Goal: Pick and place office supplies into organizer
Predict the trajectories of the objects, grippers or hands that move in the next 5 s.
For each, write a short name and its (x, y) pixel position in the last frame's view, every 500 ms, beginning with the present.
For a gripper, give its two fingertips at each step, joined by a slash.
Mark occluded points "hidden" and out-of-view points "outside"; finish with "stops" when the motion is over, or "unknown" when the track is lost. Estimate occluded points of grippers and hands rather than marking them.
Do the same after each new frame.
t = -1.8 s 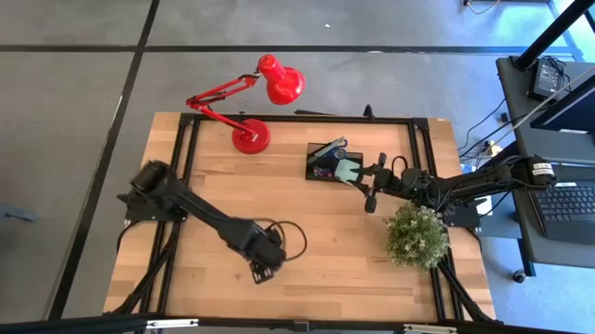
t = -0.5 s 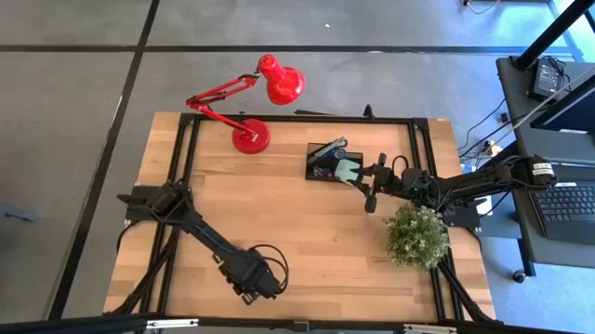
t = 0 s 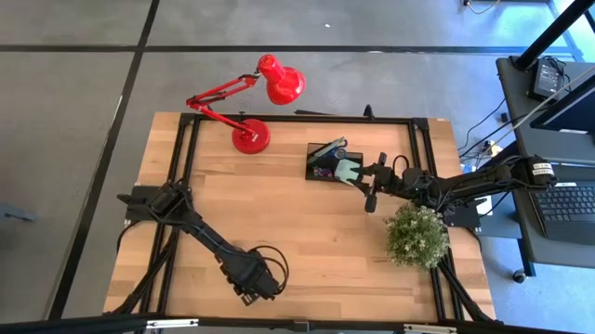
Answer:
robot's left gripper: (232, 275)/(238, 284) (238, 272)/(243, 280) (236, 274)/(240, 281) (236, 274)/(240, 280) (237, 274)/(239, 279) (237, 275)/(239, 278) (268, 241)/(270, 244) (311, 187)/(313, 190) (319, 169)/(321, 172) (316, 170)/(319, 173) (313, 167)/(316, 173)

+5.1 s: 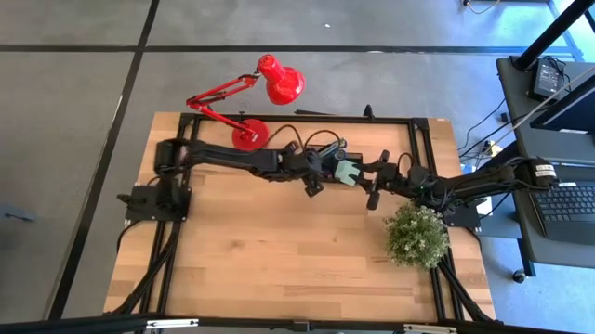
robot's left gripper: (313, 164)/(317, 170) (283, 153)/(287, 159) (253, 161)/(256, 166) (239, 159)/(241, 165) (228, 153)/(231, 158) (222, 150)/(226, 154) stops
robot's right gripper: (349, 174)/(352, 165) (361, 172)/(363, 162) (379, 167)/(383, 157) (381, 169)/(384, 159) (381, 169)/(384, 159) (380, 169)/(384, 160) (375, 171)/(378, 162) stops

